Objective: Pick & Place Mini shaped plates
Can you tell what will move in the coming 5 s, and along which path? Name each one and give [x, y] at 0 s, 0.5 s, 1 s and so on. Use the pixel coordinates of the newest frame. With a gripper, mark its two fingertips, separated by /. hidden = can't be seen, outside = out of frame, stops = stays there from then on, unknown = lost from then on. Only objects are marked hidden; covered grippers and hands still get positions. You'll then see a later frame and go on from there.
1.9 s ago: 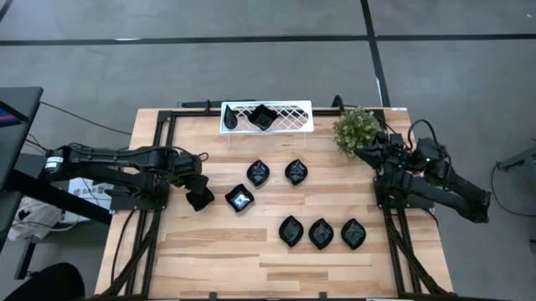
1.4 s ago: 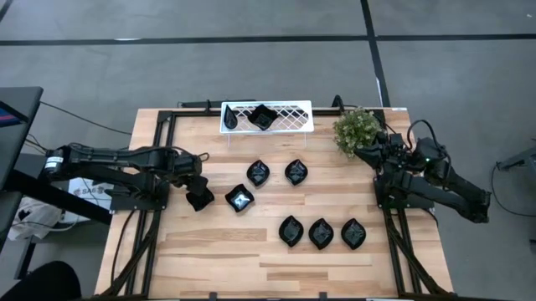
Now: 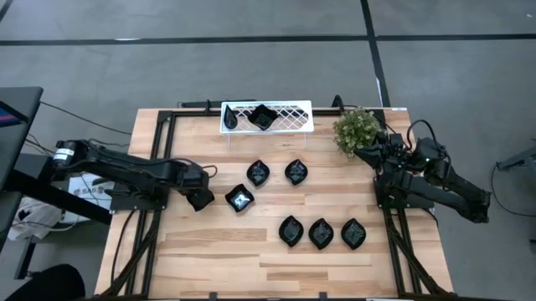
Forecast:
black square mini dish: [200, 198] [202, 200] [204, 200] [204, 202] [210, 195] [219, 185] [239, 162] [257, 135] [267, 121] [264, 111] [266, 109]
robot's left gripper: [193, 189]/[201, 194] [199, 190]/[204, 194] [200, 191]/[202, 193] [200, 195]/[200, 195] [200, 193]/[200, 194] [215, 177]/[215, 177] [236, 155]/[236, 155] [251, 124]/[251, 124] [260, 112]/[260, 112] [254, 106]/[254, 106] [260, 104]/[260, 104]

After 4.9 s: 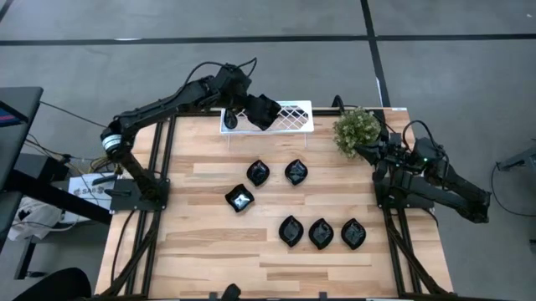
robot's left gripper: [258, 105]/[258, 105] [258, 102]/[258, 102] [255, 103]/[255, 103] [256, 105]/[256, 105] [256, 105]/[256, 105] [256, 106]/[256, 106] [257, 105]/[258, 106] [256, 104]/[259, 106] [267, 125]/[269, 127] [274, 155]/[276, 158] [261, 179]/[264, 181]

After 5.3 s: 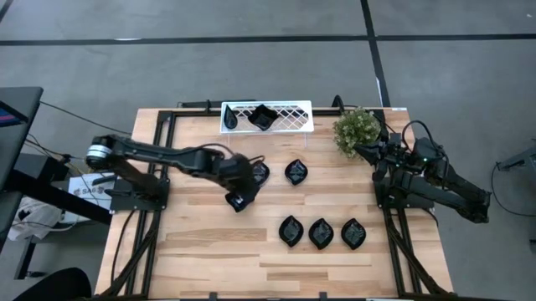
black square mini dish: [240, 198] [240, 198] [240, 198] [240, 198] [240, 198] [240, 198] [240, 198] [240, 198] [241, 198] [241, 196] [250, 186]
robot's left gripper: [248, 186]/[250, 188] [235, 189]/[240, 192] [231, 177]/[238, 183] [232, 185]/[239, 191] [232, 189]/[239, 194] [233, 189]/[239, 194] [234, 191]/[238, 194] [236, 190]/[237, 191] [237, 191]/[237, 191] [239, 188]/[239, 188] [253, 183]/[253, 183]

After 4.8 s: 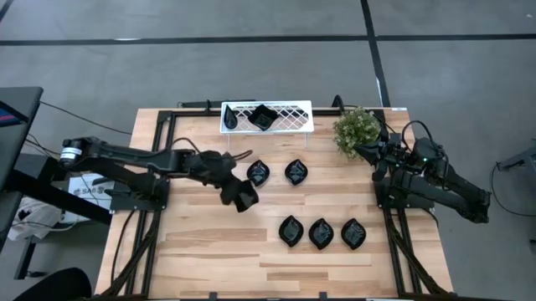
black square mini dish: [244, 196] [259, 171] [257, 121] [270, 110] [266, 105] [265, 107] [264, 110] [264, 112] stops
robot's left gripper: [244, 186]/[244, 186] [258, 161]/[258, 161] [253, 113]/[253, 113] [263, 102]/[263, 102] [259, 98]/[259, 98] [260, 98]/[260, 98] [258, 103]/[258, 103] [257, 104]/[257, 104] [256, 107]/[256, 107] [257, 106]/[258, 107] [255, 102]/[259, 104]

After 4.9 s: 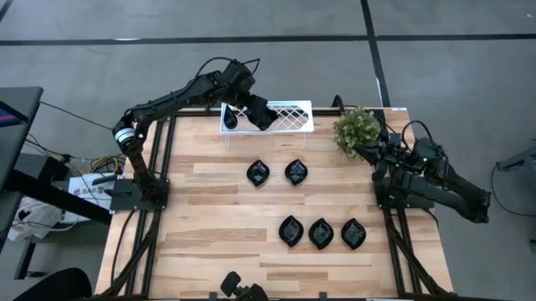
robot's left gripper: [256, 105]/[259, 106] [257, 102]/[261, 105] [268, 125]/[272, 129] [256, 158]/[260, 162] [236, 156]/[239, 160] [240, 165]/[243, 167] [246, 168]/[250, 170] [241, 160]/[250, 163] [245, 159]/[254, 162] [243, 164]/[253, 166] [242, 165]/[252, 166]

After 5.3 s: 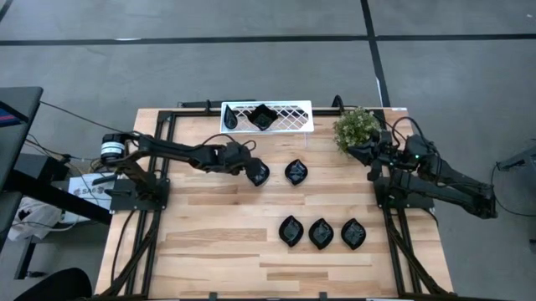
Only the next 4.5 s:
black leaf-shaped mini dish: [258, 173] [258, 173] [258, 173] [258, 173] [259, 173] [261, 173] [263, 171] [267, 165] [270, 157] [269, 151]
robot's left gripper: [242, 168]/[253, 169] [246, 172]/[257, 173] [247, 172]/[257, 173] [247, 172]/[257, 173] [250, 174]/[255, 174] [252, 174]/[254, 174] [253, 175]/[253, 175] [257, 164]/[257, 164] [262, 156]/[262, 156] [260, 149]/[260, 149]
robot's right gripper: [345, 149]/[345, 149] [344, 149]/[344, 149] [344, 149]/[344, 149] [344, 149]/[344, 149] [344, 149]/[344, 149] [344, 150]/[344, 149] [344, 150]/[344, 150] [344, 150]/[344, 150] [329, 151]/[329, 151] [307, 147]/[308, 143]

